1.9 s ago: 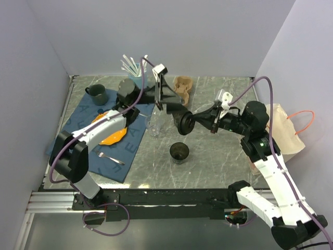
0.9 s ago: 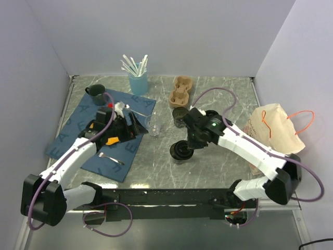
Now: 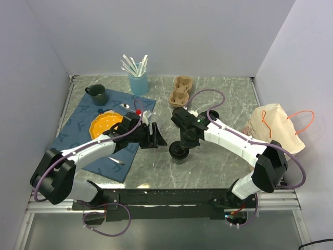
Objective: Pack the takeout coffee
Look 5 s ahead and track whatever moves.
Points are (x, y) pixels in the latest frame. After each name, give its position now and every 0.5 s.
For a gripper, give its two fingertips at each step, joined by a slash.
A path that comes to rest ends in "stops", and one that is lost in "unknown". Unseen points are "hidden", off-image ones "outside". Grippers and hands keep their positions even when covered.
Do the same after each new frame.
robot's left gripper: (157, 146)/(166, 144) (160, 150)/(169, 149) (163, 152)/(173, 151) (167, 152)/(176, 151) (170, 152)/(176, 151) stops
robot's right gripper: (186, 148)/(186, 148) (187, 149)/(187, 149) (186, 150)/(186, 150) (186, 150)/(186, 150) (186, 151)/(186, 151) (184, 151)/(187, 151) (180, 148)/(190, 149) (181, 151)/(189, 151) stops

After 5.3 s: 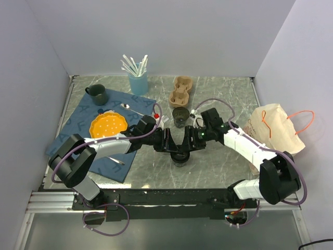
black cup lid: (180, 154) (183, 154) (185, 154) (187, 154) (188, 155) (188, 154) stops
dark coffee cup: (180, 156) (183, 156) (185, 157) (187, 157) (188, 157) stops
robot's left gripper: (173, 152)/(178, 151) (175, 152)/(180, 152) (177, 151)/(182, 151) (179, 152)/(185, 152) (181, 153)/(186, 153) stops
robot's right gripper: (180, 150)/(187, 150) (185, 144)/(193, 145) (191, 151)/(197, 152) (196, 155)/(199, 157) (197, 158)/(198, 158) (196, 156)/(198, 157) (199, 151)/(202, 152) stops

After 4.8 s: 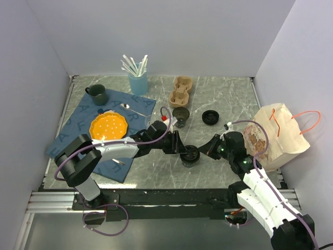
robot's right gripper: (199, 150)/(199, 150) (199, 149)/(199, 149) (199, 150)/(199, 150) (199, 150)/(199, 150) (200, 151)/(203, 152) (200, 156)/(203, 157) (201, 158)/(202, 158) (203, 157)/(205, 158) (205, 153)/(207, 154) (203, 151)/(204, 152) (204, 153)/(204, 153)

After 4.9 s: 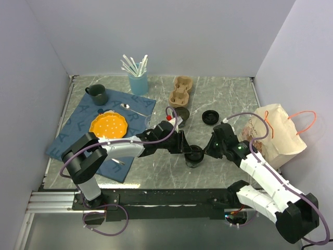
robot's left gripper: (185, 154)/(190, 154) (185, 154)/(190, 154) (184, 154)/(191, 154) (178, 153)/(190, 153) (176, 151)/(190, 151) (175, 150)/(187, 150) (175, 151)/(184, 152) (169, 159)/(178, 159) (163, 147)/(177, 148) (149, 144)/(165, 145) (142, 144)/(159, 145)
robot's right gripper: (204, 153)/(204, 153) (203, 152)/(205, 153) (204, 157)/(206, 158) (203, 150)/(207, 151) (203, 149)/(206, 150) (199, 150)/(201, 150) (195, 152)/(196, 152) (194, 153)/(194, 154) (190, 141)/(200, 143) (185, 152)/(203, 150) (188, 155)/(204, 152)

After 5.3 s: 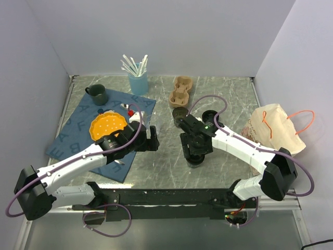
black cup lid: (195, 155) (198, 151) (210, 135) (212, 132) stops
dark coffee cup: (195, 157) (197, 153) (209, 137) (211, 135) stops
robot's left gripper: (141, 143)/(158, 143) (138, 142)/(156, 142) (134, 143)/(152, 142) (130, 143)/(148, 142) (132, 140)/(151, 139) (135, 138)/(153, 137) (134, 137)/(152, 137) stops
robot's right gripper: (188, 156)/(203, 154) (192, 151)/(206, 150) (204, 133)/(218, 135) (204, 124)/(221, 127) (222, 99)/(241, 104) (261, 96)/(279, 107) (264, 105)/(279, 116) (264, 115)/(268, 117) (264, 116)/(264, 116) (268, 100)/(275, 106) (263, 106)/(270, 112)

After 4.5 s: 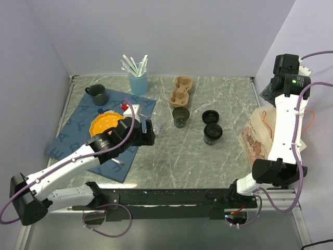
paper bag with orange handles: (271, 137) (270, 136) (271, 114) (262, 99) (225, 102) (195, 133) (179, 145) (174, 146) (163, 146) (157, 145) (157, 144)
robot's left gripper: (136, 135)/(154, 135) (135, 135)/(153, 136) (133, 135)/(152, 136) (127, 131)/(146, 130) (116, 126)/(136, 124) (111, 127)/(131, 123) (113, 132)/(132, 126) (111, 130)/(130, 121) (113, 138)/(132, 130) (117, 136)/(136, 129) (125, 127)/(140, 125)
robot's right gripper: (268, 100)/(276, 106) (263, 107)/(269, 112) (271, 102)/(271, 102) (266, 75)/(266, 75) (234, 87)/(234, 87) (196, 121)/(196, 121) (174, 133)/(176, 133) (160, 131)/(167, 132) (152, 124)/(161, 126) (158, 123)/(166, 125) (170, 106)/(179, 107)

